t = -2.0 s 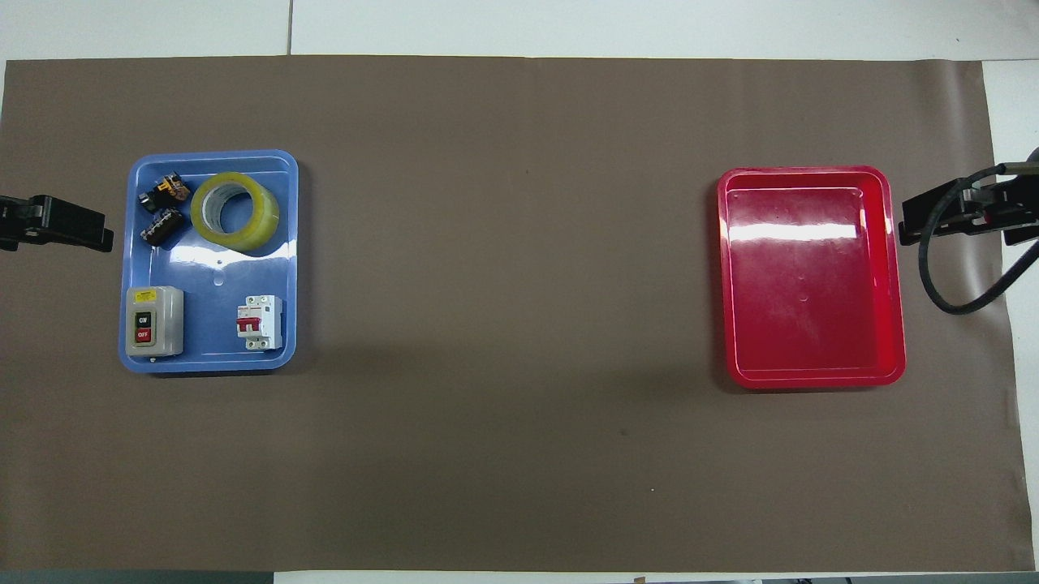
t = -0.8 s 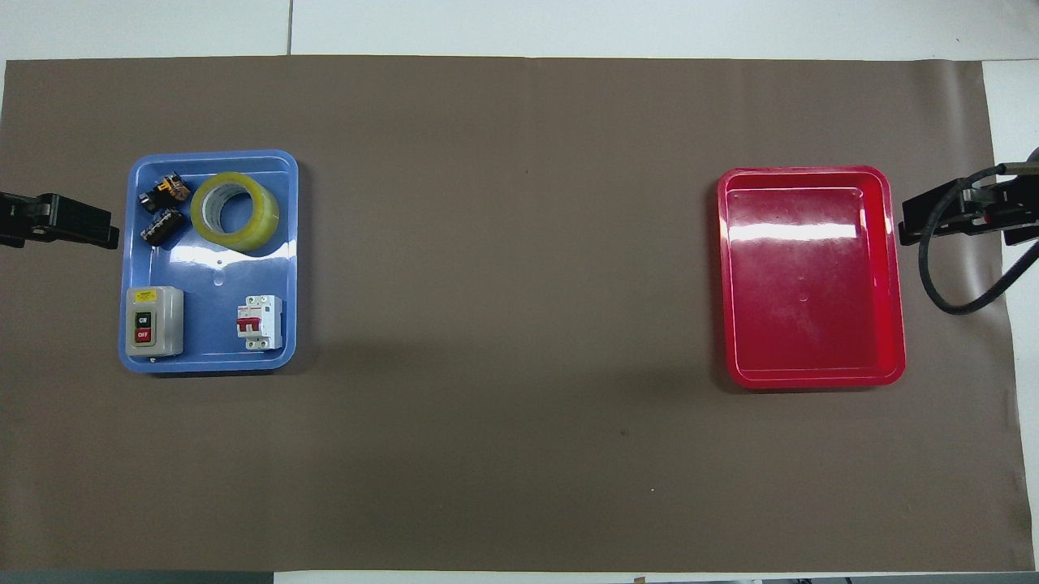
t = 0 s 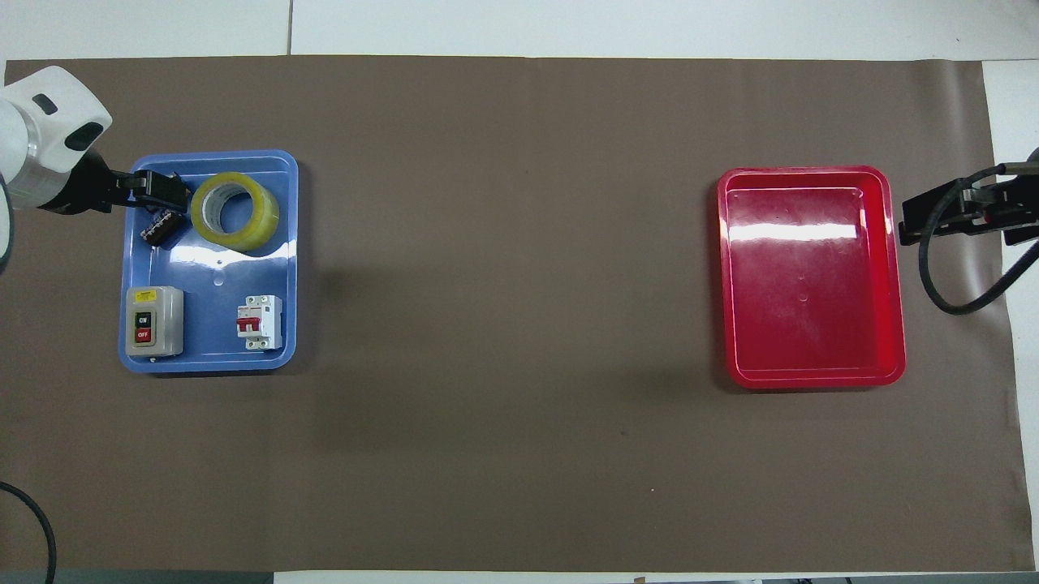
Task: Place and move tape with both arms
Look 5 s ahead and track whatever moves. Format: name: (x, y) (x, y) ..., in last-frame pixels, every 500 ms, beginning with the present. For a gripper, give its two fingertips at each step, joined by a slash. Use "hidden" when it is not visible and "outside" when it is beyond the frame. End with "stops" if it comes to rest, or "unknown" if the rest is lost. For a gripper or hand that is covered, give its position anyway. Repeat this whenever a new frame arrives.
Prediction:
yellow tape roll: (235, 211) (235, 211) (235, 211) (235, 211) (230, 211) (227, 205) (294, 205) (421, 231) (504, 255) (523, 267) (521, 271)
robot's left gripper: (177, 202)/(106, 202) (196, 209)/(134, 213) (213, 212)/(154, 220) (224, 219)/(169, 234) (207, 222)/(195, 227) (183, 212)/(170, 217) (265, 208)/(251, 212) (402, 233)/(389, 238) (486, 266)/(474, 272) (501, 274)/(487, 279) (496, 244)/(440, 267)

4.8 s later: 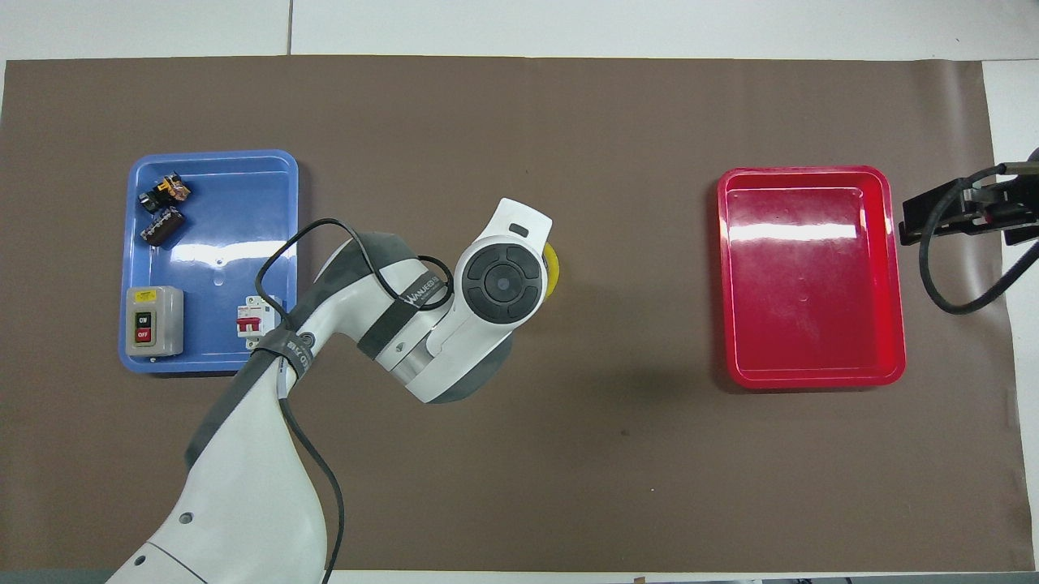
yellow tape roll: (521, 271) (521, 271) (521, 271) (521, 271) (521, 271) (521, 271) (522, 276) (538, 263) (663, 235) (788, 245) (812, 270)
robot's left gripper: (510, 263)/(470, 279) (438, 219)/(376, 242) (296, 219)/(224, 230) (175, 235)/(94, 241) (127, 246)/(41, 252) (95, 262)/(4, 268) (96, 264)/(5, 269) (100, 253)/(11, 260) (97, 260)/(9, 262) stops
robot's right gripper: (1008, 233)/(909, 233) (980, 232)/(886, 233) (806, 207)/(724, 224) (635, 226)/(568, 242) (585, 246)/(529, 260) (580, 259)/(526, 277) (567, 265)/(538, 275) (561, 263)/(549, 267) (696, 216)/(681, 221) (835, 231)/(822, 237) (844, 257)/(832, 263)

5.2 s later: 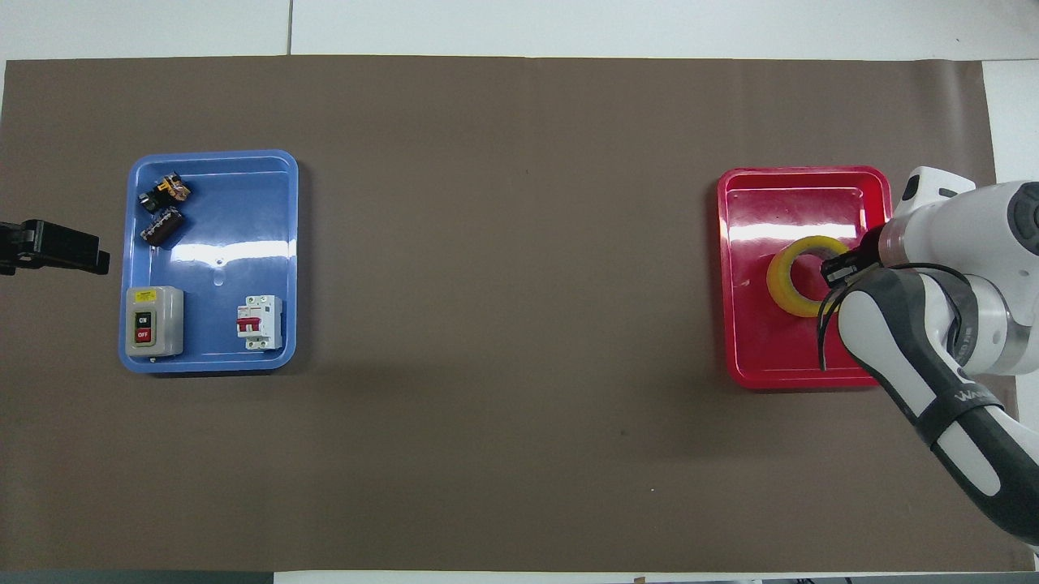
robot's right gripper: (842, 259)/(830, 266) (839, 264)/(827, 270) (861, 251)/(818, 272) (877, 238)/(812, 244) (937, 236)/(856, 232) (1012, 240)/(918, 226) (970, 246)/(871, 242) (997, 235)/(894, 232) (1006, 231)/(905, 225) stops

